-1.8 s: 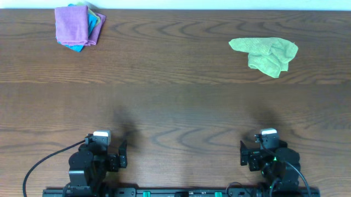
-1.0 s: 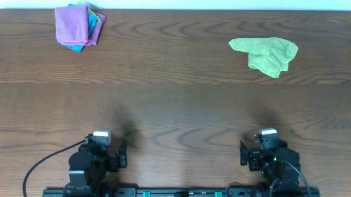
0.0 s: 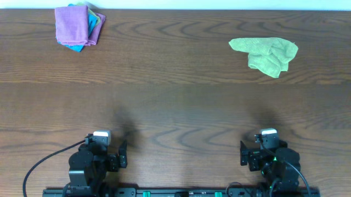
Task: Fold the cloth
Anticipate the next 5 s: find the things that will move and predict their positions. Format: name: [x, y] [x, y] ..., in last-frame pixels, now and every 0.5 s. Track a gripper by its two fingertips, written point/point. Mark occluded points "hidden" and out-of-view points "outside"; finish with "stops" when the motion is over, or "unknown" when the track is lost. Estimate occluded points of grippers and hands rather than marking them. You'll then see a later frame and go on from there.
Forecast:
green cloth: [267, 55] [267, 55] [267, 55] [267, 55] [267, 55] [267, 55] [267, 55] [266, 54] [237, 38] [184, 68] [169, 101]
robot's right gripper: [241, 143]/[269, 138] [241, 143]/[269, 138] [243, 128]/[273, 124] [270, 89]/[297, 95] [275, 42]/[295, 57] [280, 53]/[294, 64] [286, 52]/[296, 64] [287, 56]/[287, 56] [252, 10]/[252, 10] [167, 40]/[167, 40] [203, 80]/[203, 80]

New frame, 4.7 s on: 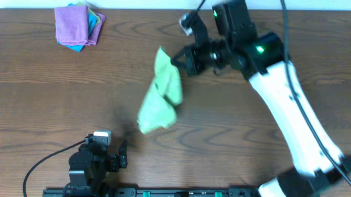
green cloth: [161, 96] [174, 104] [187, 112] [197, 118] [197, 118] [197, 118] [197, 118] [197, 118] [199, 104] [204, 58] [198, 73]
robot's right gripper: [175, 66]/[175, 66] [177, 81]/[177, 81] [206, 80]/[211, 78] [202, 69]/[222, 62] [215, 84]/[227, 77] [211, 85]/[222, 78] [210, 86]/[219, 81] [214, 87]/[215, 86] [215, 65]/[215, 65] [228, 4]/[228, 4] [142, 81]/[163, 60]

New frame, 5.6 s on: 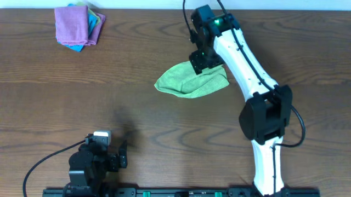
green cloth: [196, 77] [196, 77] [196, 77] [200, 83] [203, 87] [201, 79] [200, 82] [201, 95] stops
robot's right gripper: [198, 72]/[215, 65] [200, 76]/[214, 71] [210, 87]/[218, 84] [223, 105]/[224, 105] [208, 95]/[220, 94] [202, 80]/[214, 78] [207, 107]/[213, 105] [204, 113]/[213, 111] [200, 81]/[216, 78] [204, 73]/[215, 72] [208, 79]/[220, 79]

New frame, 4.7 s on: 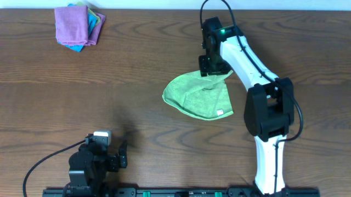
green cloth: [201, 95] [201, 93] [194, 86] [189, 83] [184, 84] stops
robot's left gripper: [100, 139]/[126, 142] [100, 139]/[126, 142] [100, 139]/[126, 142] [100, 139]/[126, 142] [100, 139]/[126, 142] [103, 139]/[129, 143] [103, 128]/[129, 132] [103, 108]/[131, 118] [132, 99]/[154, 107] [130, 108]/[155, 106] [142, 123]/[161, 116]
robot's right gripper: [204, 75]/[216, 74] [209, 79]/[215, 79] [203, 67]/[203, 67] [141, 64]/[162, 56] [195, 73]/[211, 70] [219, 91]/[244, 84] [243, 135]/[279, 126] [246, 150]/[281, 139] [238, 131]/[272, 124] [230, 93]/[248, 98] [221, 100]/[235, 107]

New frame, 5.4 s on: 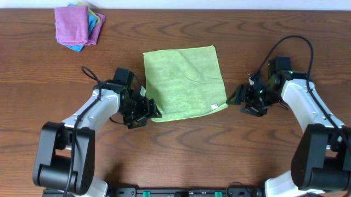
green cloth: [184, 84] [184, 84] [184, 84] [184, 84] [184, 83] [184, 83] [184, 82] [181, 73] [180, 67] [179, 60] [181, 56]
robot's left gripper: [147, 123]/[162, 116] [149, 118]/[160, 112] [153, 120]/[161, 117] [153, 119]/[154, 119] [153, 119]/[153, 119] [153, 119]/[153, 119] [154, 107]/[154, 107] [151, 81]/[152, 81] [148, 59]/[149, 59] [136, 45]/[137, 45] [144, 34]/[144, 34]
robot's right gripper: [227, 102]/[240, 110] [227, 102]/[239, 110] [227, 104]/[238, 111] [225, 103]/[235, 111] [221, 106]/[227, 113] [221, 108]/[221, 108] [220, 102]/[220, 102] [209, 81]/[209, 81] [214, 57]/[214, 57] [210, 45]/[210, 45] [213, 37]/[213, 37]

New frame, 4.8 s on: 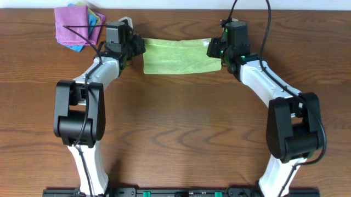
green cloth: [181, 56] [182, 56] [180, 59] [181, 59] [182, 59] [182, 59] [181, 61] [180, 69] stops
robot's left gripper: [143, 40]/[143, 40] [145, 44]/[145, 44] [145, 59]/[146, 59] [142, 63]/[148, 61] [143, 38]/[143, 38] [151, 52]/[151, 52] [150, 62]/[151, 62] [149, 68]/[149, 68] stops
robot's right gripper: [213, 41]/[213, 41] [213, 46]/[213, 46] [214, 58]/[214, 58] [208, 59]/[221, 63] [222, 41]/[222, 41] [213, 54]/[213, 54] [211, 63]/[211, 63] [211, 72]/[211, 72] [255, 61]/[276, 70] [228, 70]/[245, 77] [215, 64]/[227, 72]

